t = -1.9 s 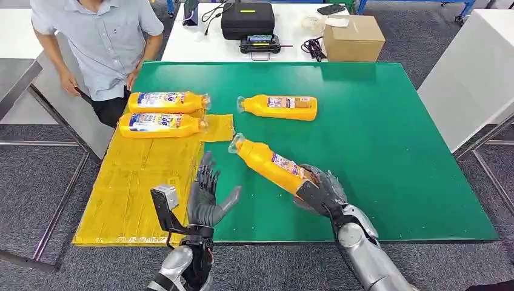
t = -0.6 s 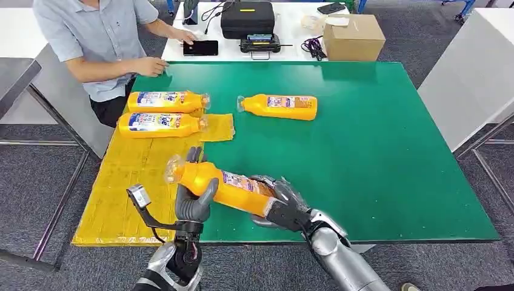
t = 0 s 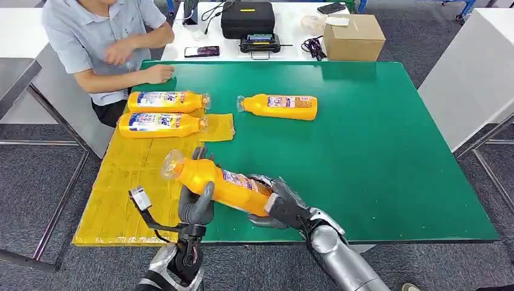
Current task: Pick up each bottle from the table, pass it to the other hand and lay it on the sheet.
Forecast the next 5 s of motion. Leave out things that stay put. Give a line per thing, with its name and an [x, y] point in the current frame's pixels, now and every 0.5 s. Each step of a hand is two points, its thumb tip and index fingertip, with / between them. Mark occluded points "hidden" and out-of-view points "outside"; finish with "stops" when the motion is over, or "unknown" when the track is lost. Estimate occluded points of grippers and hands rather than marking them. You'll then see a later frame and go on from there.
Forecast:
orange detergent bottle: [221, 184] [221, 182] [219, 178] [221, 179] [218, 177] [208, 171] [197, 166] [183, 171] [169, 175] [173, 167] [176, 162]
left robot hand: [211, 183]/[204, 148] [226, 192]/[210, 153] [226, 188]/[222, 158] [233, 188]/[213, 160] [232, 187]/[208, 158] [222, 186]/[211, 151] [212, 185]/[211, 147] [202, 187]/[202, 154] [193, 190]/[194, 162] [191, 184]/[196, 156] [191, 180]/[196, 152]
right robot hand: [249, 217]/[250, 175] [249, 216]/[250, 174] [247, 216]/[249, 174] [250, 221]/[253, 172] [253, 221]/[259, 169] [258, 216]/[267, 165] [262, 212]/[274, 161] [261, 211]/[274, 160] [260, 211]/[274, 158] [262, 209]/[276, 158] [263, 208]/[278, 157]
human hand on the left: [169, 68]/[174, 71] [174, 66]/[180, 72] [181, 63]/[187, 69] stops
human hand on the right: [110, 52]/[107, 61] [93, 90]/[104, 97] [112, 98]/[121, 105] [111, 99]/[121, 106] [111, 99]/[121, 106] stops

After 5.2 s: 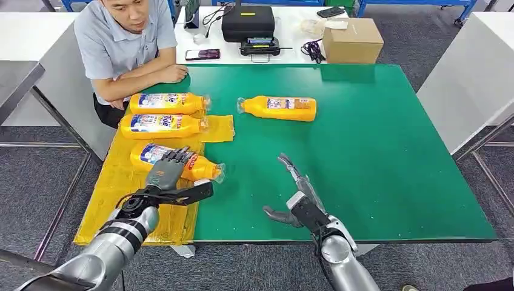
orange detergent bottle: [176, 162] [174, 162] [174, 162] [174, 162] [174, 162] [174, 163] [159, 154] stops
orange detergent bottle: [278, 109] [279, 107] [279, 107] [292, 123] [295, 195] [292, 195] [292, 192] [290, 191] [289, 190] stops
left robot hand: [191, 181]/[195, 151] [207, 195]/[217, 155] [234, 195]/[234, 150] [244, 205]/[206, 150] [251, 207]/[212, 150] [262, 215]/[230, 157] [268, 219]/[241, 157] [270, 218]/[244, 156] [272, 218]/[247, 156] [273, 218]/[250, 156] [276, 219]/[253, 156]
right robot hand: [263, 208]/[279, 157] [271, 213]/[288, 164] [276, 214]/[298, 166] [308, 188]/[351, 158] [309, 206]/[337, 163] [305, 210]/[321, 164] [304, 211]/[317, 162] [301, 208]/[315, 165] [301, 208]/[311, 166] [304, 208]/[309, 167] [308, 204]/[315, 169]
human hand on the left: [182, 66]/[188, 72] [181, 63]/[186, 69] [218, 74]/[226, 83] [266, 123]/[259, 135] [256, 186]/[250, 195] [186, 170]/[176, 182] [160, 84]/[157, 94] [142, 41]/[147, 49] [164, 36]/[167, 46] [204, 48]/[204, 56] [205, 52]/[210, 54]
human hand on the right: [112, 102]/[123, 109] [111, 100]/[121, 107] [92, 87]/[93, 97] [101, 92]/[100, 102] [104, 100]/[104, 111] [104, 98]/[108, 109] [105, 104]/[110, 111] [104, 95]/[109, 104] [112, 80]/[120, 86] [124, 72]/[130, 77] [126, 68]/[127, 73]

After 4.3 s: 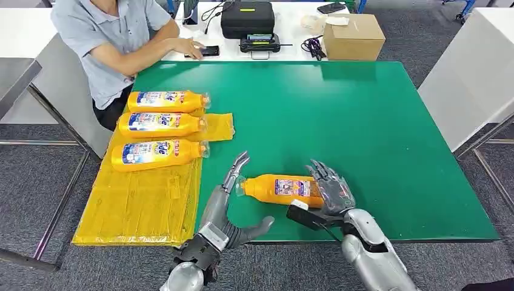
orange detergent bottle: [159, 154] [159, 154] [160, 154] [160, 154] [160, 154] [159, 154] [160, 150] [161, 145] stops
orange detergent bottle: [288, 190] [290, 187] [292, 185] [293, 182] [287, 177] [276, 165] [262, 166] [245, 181] [234, 190] [231, 188] [221, 183]
left robot hand: [272, 218]/[248, 156] [275, 218]/[252, 156] [277, 219]/[256, 157] [278, 217]/[255, 155] [254, 203]/[226, 152] [231, 198]/[212, 162] [230, 199]/[218, 165] [235, 197]/[223, 158] [238, 196]/[226, 156] [237, 195]/[224, 159] [234, 192]/[217, 155]
right robot hand: [302, 209]/[307, 166] [306, 206]/[313, 169] [311, 202]/[319, 171] [313, 200]/[321, 172] [305, 205]/[314, 173] [292, 200]/[304, 165] [280, 203]/[291, 165] [268, 216]/[275, 175] [260, 223]/[265, 181] [259, 223]/[263, 180] [261, 226]/[265, 175]
human hand on the left: [203, 46]/[202, 57] [204, 50]/[207, 55] [206, 54]/[213, 53] [191, 34]/[200, 34] [158, 5]/[164, 7] [157, 17]/[164, 22] [161, 55]/[167, 66] [156, 103]/[157, 116] [153, 98]/[154, 110] [159, 35]/[164, 42] [184, 51]/[189, 59]
human hand on the right: [123, 73]/[131, 79] [125, 69]/[128, 75] [127, 66]/[126, 71] [131, 63]/[126, 68] [132, 59]/[128, 66] [131, 58]/[127, 65] [131, 62]/[128, 71] [131, 69]/[131, 78] [131, 72]/[133, 82] [132, 69]/[133, 79] [136, 63]/[135, 72]

